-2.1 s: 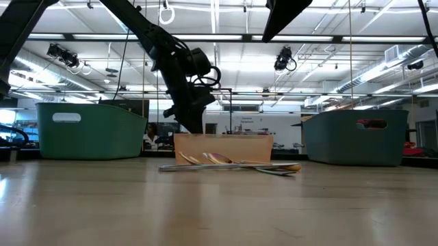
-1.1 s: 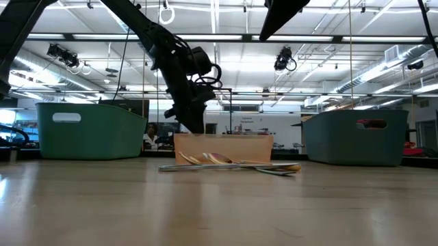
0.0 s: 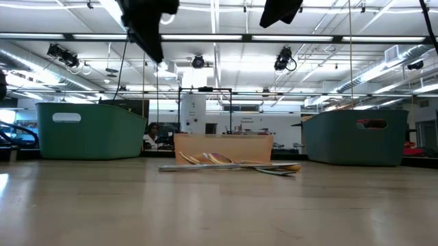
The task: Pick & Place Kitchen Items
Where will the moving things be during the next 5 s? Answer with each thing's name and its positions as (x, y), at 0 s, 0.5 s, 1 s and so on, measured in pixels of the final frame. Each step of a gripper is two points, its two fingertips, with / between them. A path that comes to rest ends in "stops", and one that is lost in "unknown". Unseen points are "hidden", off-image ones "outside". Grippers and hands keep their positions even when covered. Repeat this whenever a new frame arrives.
robot's left gripper: (160, 61)/(161, 59) (138, 31)/(137, 28) (134, 17)/(132, 12) (145, 7)/(143, 2) stops
robot's right gripper: (264, 23)/(263, 26) (264, 47)/(263, 51) (247, 82)/(246, 84) (231, 121)/(230, 121) (226, 142)/(225, 141) (225, 144)/(224, 143) (224, 145)/(223, 143) (230, 159)/(228, 156) (234, 170)/(232, 166) stops

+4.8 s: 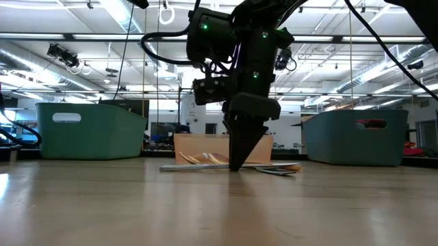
silver table knife: (229, 166) (231, 167) (234, 154) (241, 104) (246, 79) (245, 72) (235, 76) (227, 83) (223, 99) (221, 117) (220, 123)
robot's left gripper: (145, 7)/(143, 1) (145, 7)/(143, 1) (145, 7)/(143, 2) (145, 7)/(143, 2) (146, 7)/(144, 1) (146, 6)/(144, 1) (147, 5)/outside outside outside stops
robot's right gripper: (233, 170)/(232, 168) (233, 169)/(232, 168) (240, 164)/(238, 164) (242, 107)/(241, 108) (248, 75)/(247, 75) (246, 72)/(246, 73) (233, 78)/(234, 79) (229, 78)/(230, 78) (223, 95)/(224, 96) (221, 118)/(222, 119) (222, 125)/(223, 125)

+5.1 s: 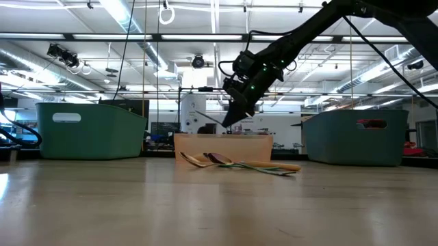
robot's right gripper: (222, 125)/(223, 125) (222, 125)/(224, 126) (218, 124)/(220, 125) (217, 115)/(219, 117) (231, 100)/(232, 104) (245, 93)/(245, 98) (248, 94)/(251, 99) (251, 129)/(256, 132) (244, 144)/(249, 147) (242, 153)/(247, 155) (242, 159)/(248, 160)

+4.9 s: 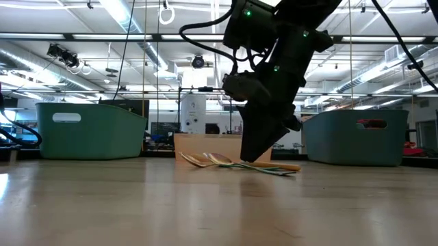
silver spoon: (249, 165) (249, 165) (251, 165) (255, 165) (259, 165) (262, 165) (263, 165) (260, 165) (259, 165) (258, 165) (255, 164)
robot's right gripper: (242, 159)/(248, 160) (246, 160)/(252, 161) (247, 170)/(253, 171) (258, 175)/(265, 176) (278, 182)/(283, 181) (287, 183)/(290, 182) (287, 181)/(287, 181) (279, 182)/(282, 181) (262, 177)/(267, 176) (246, 171)/(251, 171) (251, 180)/(251, 180)

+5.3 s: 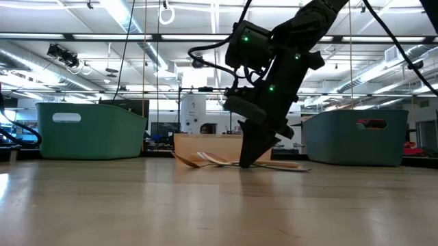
silver spoon: (254, 164) (247, 149) (240, 135) (254, 72) (268, 10) hidden hidden hidden hidden hidden hidden
robot's right gripper: (250, 176)/(251, 176) (234, 149)/(234, 149) (233, 136)/(234, 136) (235, 51)/(236, 51) outside outside outside outside outside outside outside

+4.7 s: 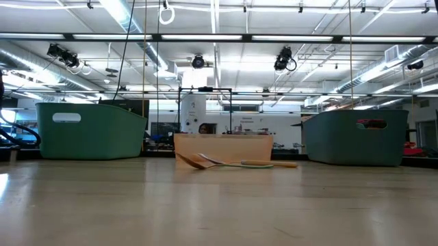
silver spoon: hidden hidden (239, 2) (190, 4) hidden (114, 31) (105, 45) (101, 56) (101, 71) (88, 92) hidden
robot's left gripper: outside outside outside outside (145, 5)/(145, 4) (118, 34)/(118, 34) (108, 49)/(109, 49) (103, 56)/(104, 56) (103, 72)/(104, 72) (87, 96)/(88, 96) (85, 120)/(86, 120)
robot's right gripper: outside outside outside outside outside outside outside outside (231, 5)/(231, 9) stops

